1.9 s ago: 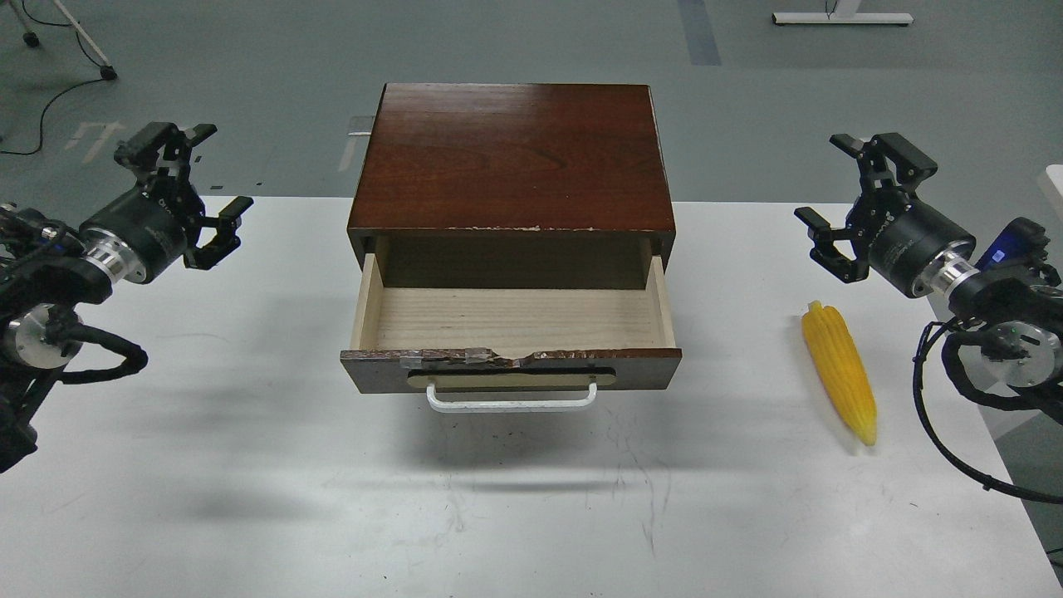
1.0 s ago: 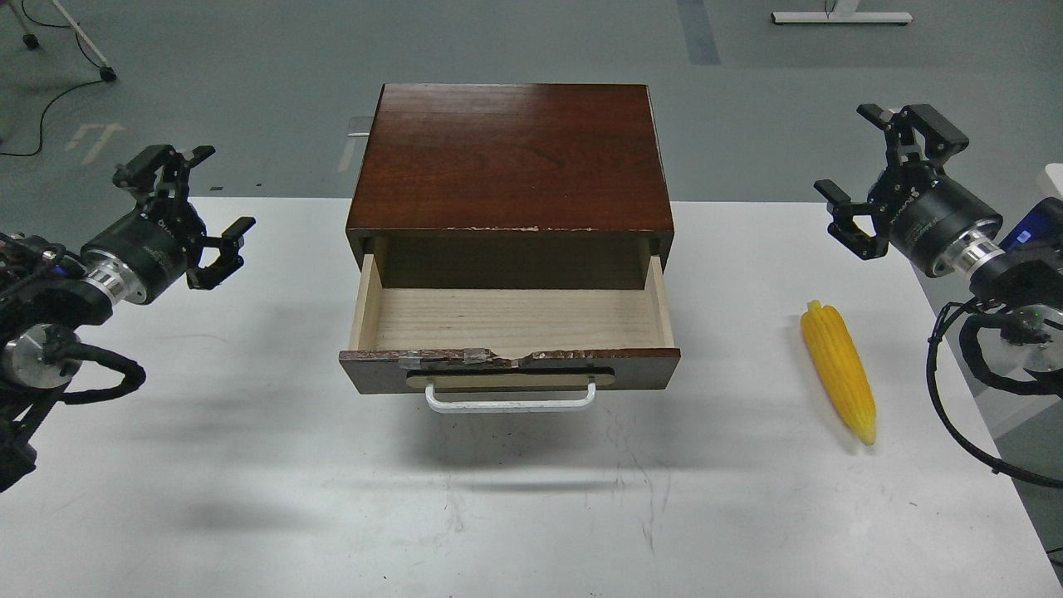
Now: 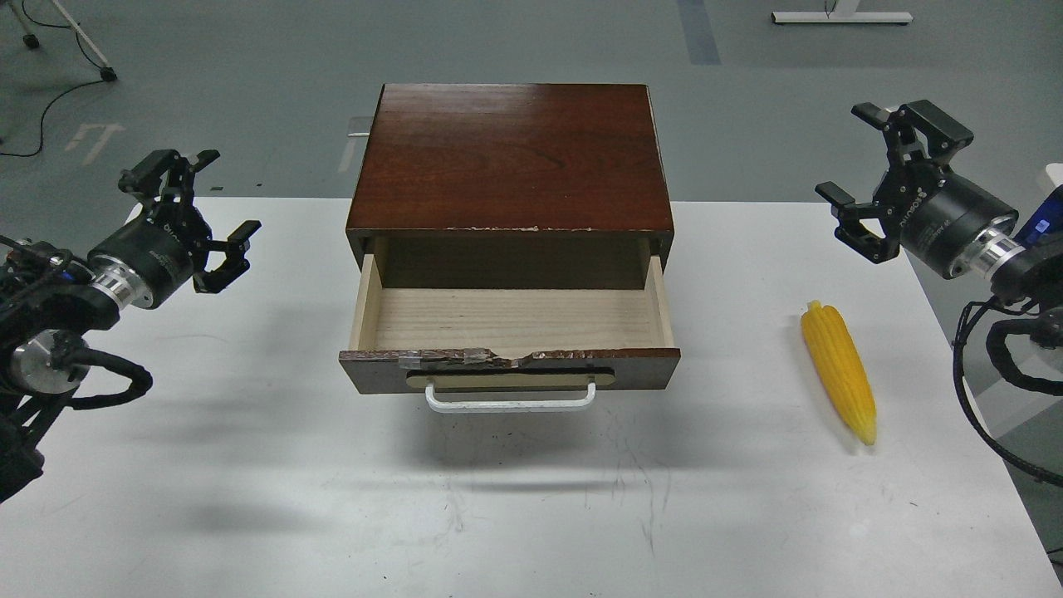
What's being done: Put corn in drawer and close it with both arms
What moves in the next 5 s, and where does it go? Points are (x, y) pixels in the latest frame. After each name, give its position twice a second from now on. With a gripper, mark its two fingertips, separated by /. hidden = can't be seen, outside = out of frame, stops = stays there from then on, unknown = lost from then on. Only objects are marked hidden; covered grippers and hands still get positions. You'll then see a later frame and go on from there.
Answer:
yellow corn cob: (839, 370) (839, 370) (839, 370) (839, 370) (770, 213) (661, 217) (540, 265) (473, 306) (483, 325) stops
robot's left gripper: (211, 150)/(252, 214) (217, 150)/(257, 214) (218, 156)/(257, 219) (214, 154)/(254, 218) (209, 160)/(248, 224) (188, 151)/(228, 216) (167, 156)/(207, 222) (168, 156)/(207, 221) (175, 130)/(204, 195) outside (542, 265)/(542, 265)
robot's right gripper: (860, 113)/(825, 185) (858, 214)/(897, 246) (845, 351)/(897, 330) (821, 373)/(847, 363) (784, 263)/(790, 261) (481, 229)/(487, 190) (481, 290)/(488, 204) outside (873, 56)/(839, 130) (899, 132)/(851, 197) (900, 167)/(856, 230)

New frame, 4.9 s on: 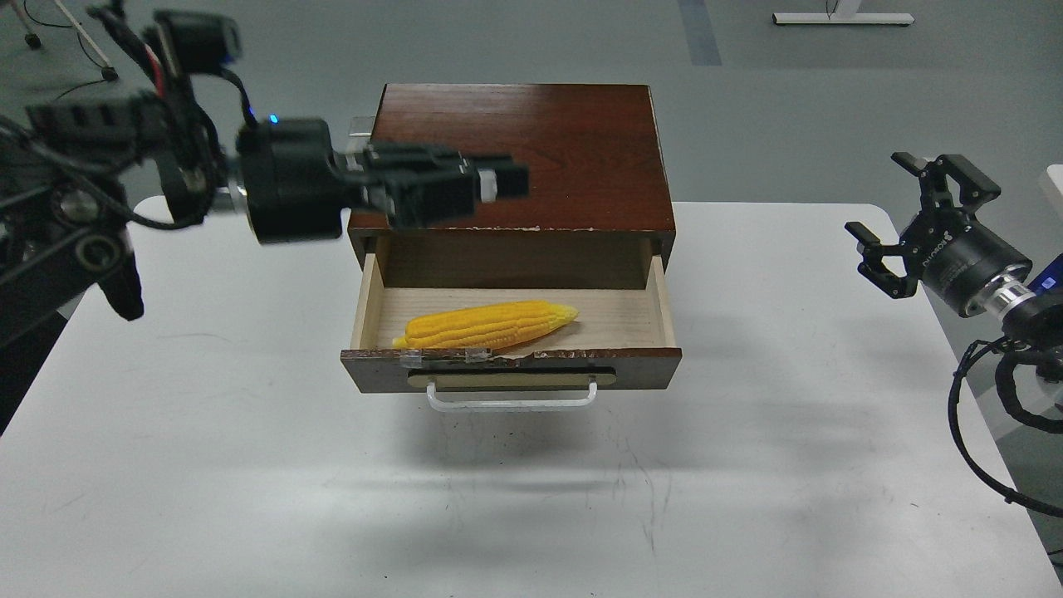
yellow corn cob: (483, 326) (483, 326) (483, 326) (484, 327) (484, 327) (483, 327) (484, 320) (485, 300) hidden hidden hidden
wooden drawer with white handle: (512, 322) (512, 322) (512, 322) (512, 322) (512, 322) (512, 322) (511, 316) (509, 299) (509, 276) (510, 250) (510, 236)
robot's left gripper: (526, 183)/(526, 183) (503, 472)/(503, 472) (509, 427)/(509, 427) (495, 433)/(495, 433) (485, 418)/(485, 418) (458, 447)/(458, 447) (465, 432)/(465, 432) (462, 402)/(462, 402) (482, 364)/(482, 364) (493, 332)/(493, 332) (503, 314)/(503, 314)
robot's right gripper: (898, 160)/(853, 224) (913, 176)/(871, 239) (914, 160)/(871, 224) (912, 161)/(870, 224) (913, 166)/(872, 228) (912, 173)/(872, 235) (907, 179)/(869, 241) (908, 182)/(871, 244) (903, 192)/(868, 252) (902, 184)/(867, 245) (904, 183)/(868, 244)

